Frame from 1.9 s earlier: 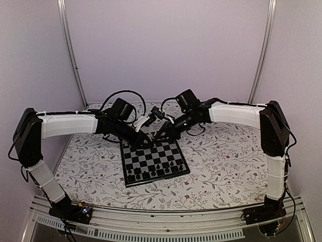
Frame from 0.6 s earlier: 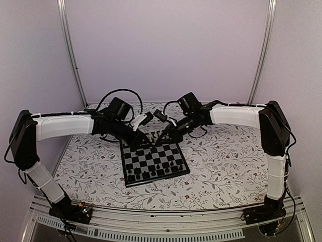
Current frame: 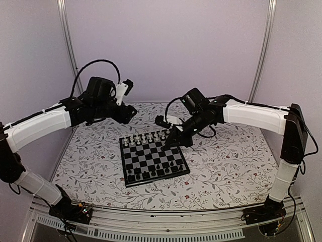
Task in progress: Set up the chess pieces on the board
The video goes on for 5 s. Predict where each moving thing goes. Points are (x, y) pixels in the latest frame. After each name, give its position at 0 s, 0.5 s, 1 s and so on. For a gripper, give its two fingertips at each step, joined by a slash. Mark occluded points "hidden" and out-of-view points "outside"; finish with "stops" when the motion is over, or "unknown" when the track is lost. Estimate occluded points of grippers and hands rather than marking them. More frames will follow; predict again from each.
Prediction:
black pawn: (163, 149) (163, 163) (165, 164) stops
robot's left gripper: (123, 106)/(136, 113) (107, 105)/(123, 111) (110, 103)/(125, 109) (110, 103)/(125, 109) (117, 108)/(129, 114) (136, 143)/(141, 148) (135, 150)/(139, 153) (138, 150)/(139, 152) (137, 150)/(139, 152) (137, 152)/(138, 153) (142, 156)/(143, 157)
robot's right gripper: (166, 146)/(166, 145) (161, 167)/(161, 166) (160, 170)/(160, 169) (161, 171)/(161, 167) (162, 163)/(162, 158) (193, 141)/(193, 135) (200, 136)/(201, 131) stops

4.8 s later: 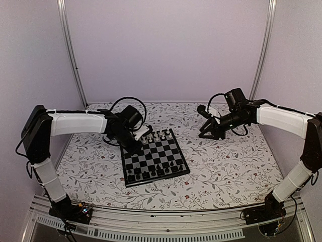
black pawn: (139, 152) (142, 162) (144, 169) stops
robot's left gripper: (139, 152)/(140, 153) (144, 163)/(145, 164) (145, 168)/(146, 169) (144, 168)/(146, 170) (145, 149)/(148, 153) (117, 98)/(128, 104) (107, 99)/(118, 103) (110, 100)/(120, 104) (114, 103)/(123, 107) (115, 105)/(125, 109) (119, 107)/(127, 111)
robot's right gripper: (200, 136)/(201, 131) (200, 136)/(201, 131) (200, 136)/(201, 131) (200, 137)/(201, 131) (197, 126)/(198, 120) (179, 104)/(181, 90) (153, 151)/(152, 143) (152, 157)/(150, 150) (151, 158)/(149, 151) (150, 157)/(149, 153) (151, 158)/(150, 156)

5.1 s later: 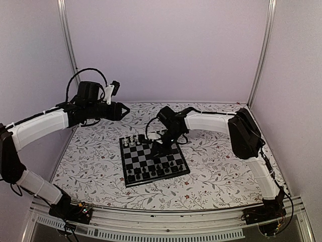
black pawn: (150, 155) (150, 144) (149, 144) (148, 144) (149, 142) (151, 136) (153, 133) (152, 150) (151, 158) (151, 163) (151, 166)
robot's left gripper: (121, 109)/(129, 111) (130, 139)/(134, 135) (140, 142)/(143, 138) (147, 144)/(148, 141) (148, 143)/(149, 142) (150, 136)/(151, 136) (151, 130)/(152, 131) (151, 148)/(152, 149) (149, 158)/(150, 159) (152, 163)/(153, 164) (150, 167)/(152, 168)
robot's right gripper: (152, 157)/(152, 156) (152, 144)/(152, 142) (151, 144)/(151, 142) (151, 144)/(150, 142) (151, 144)/(150, 142) (159, 145)/(158, 138) (190, 145)/(190, 138) (193, 144)/(195, 137) stops

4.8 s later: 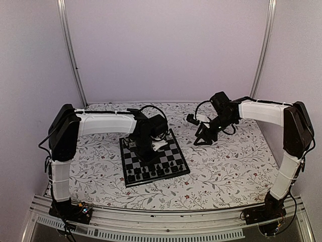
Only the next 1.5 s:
robot's left gripper: (150, 167)/(152, 168) (151, 167)/(152, 168) (149, 165)/(153, 169) (150, 145)/(154, 149)

